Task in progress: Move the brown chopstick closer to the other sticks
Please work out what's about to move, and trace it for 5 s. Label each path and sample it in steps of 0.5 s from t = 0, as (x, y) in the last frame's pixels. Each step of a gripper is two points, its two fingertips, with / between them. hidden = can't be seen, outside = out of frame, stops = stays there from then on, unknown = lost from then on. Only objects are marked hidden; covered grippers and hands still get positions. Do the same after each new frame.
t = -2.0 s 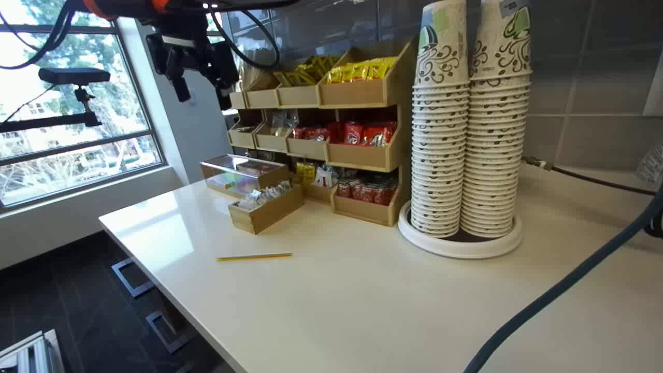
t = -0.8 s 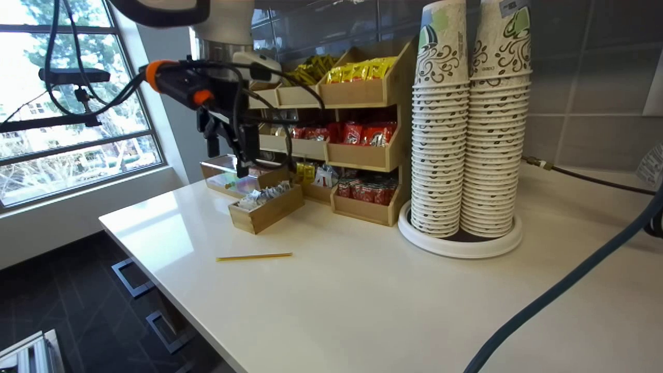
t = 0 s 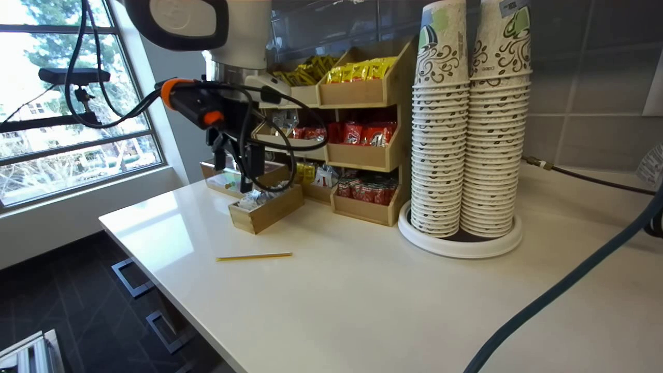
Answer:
gripper: (245, 193)/(222, 172) (251, 202)/(229, 181) (265, 231)/(247, 207) (260, 245)/(244, 218) (253, 243)/(241, 218) (247, 242)/(243, 220) (261, 240)/(259, 218) (277, 250)/(276, 227) (280, 260)/(280, 239) (282, 260)/(282, 251) (283, 255)/(283, 254)

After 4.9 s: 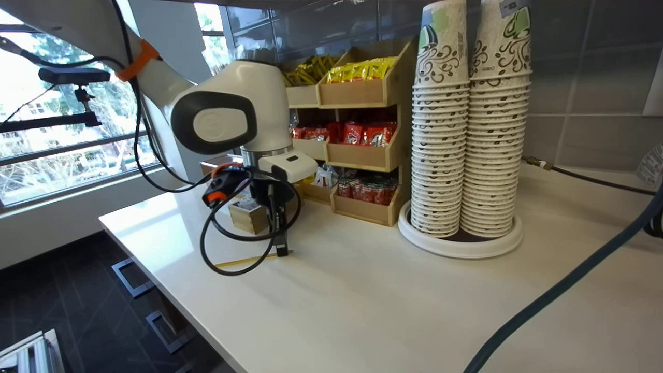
brown chopstick: (253, 258) (251, 243) (237, 214) (220, 192) (218, 162) (198, 110) (183, 72) (185, 68) (198, 48) (214, 42) (231, 41)
gripper: (283, 256)/(283, 255) (283, 239)/(283, 238) (270, 194)/(269, 193) (250, 175)/(249, 174) (241, 135)/(240, 135) (208, 75)/(207, 75) (189, 43)/(188, 43) (191, 41)/(189, 40) (201, 17)/(199, 17) (216, 11)/(215, 10) (231, 7)/(230, 6)

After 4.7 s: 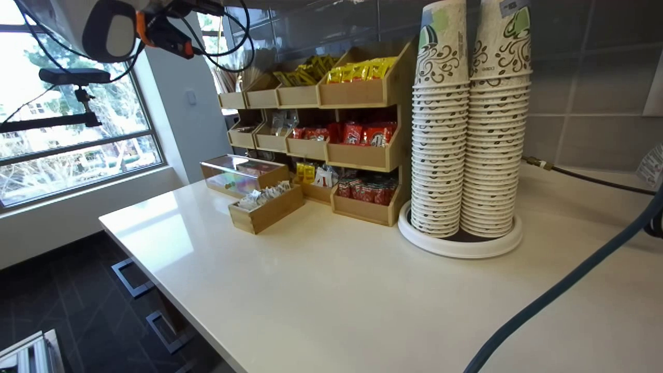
brown chopstick: (220, 40) (237, 42) (254, 44) (261, 51) (266, 56) (272, 61) (271, 64) (264, 67) (258, 69) stops
gripper: (222, 10)/(220, 10) (237, 5)/(236, 5) (254, 14)/(253, 14) (261, 24)/(260, 24) (267, 30)/(266, 30) (275, 35)/(264, 33) (279, 35)/(256, 33) (280, 33)/(255, 33) (279, 29)/(255, 35) (279, 29)/(257, 40) (265, 38)/(240, 48)

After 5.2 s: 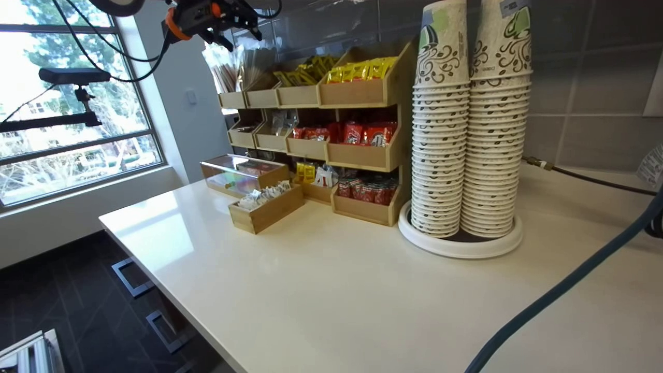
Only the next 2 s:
gripper: (260, 38)/(233, 48) (235, 57)/(202, 65) (188, 58)/(148, 63) (178, 45)/(137, 52) (178, 45)/(137, 52)

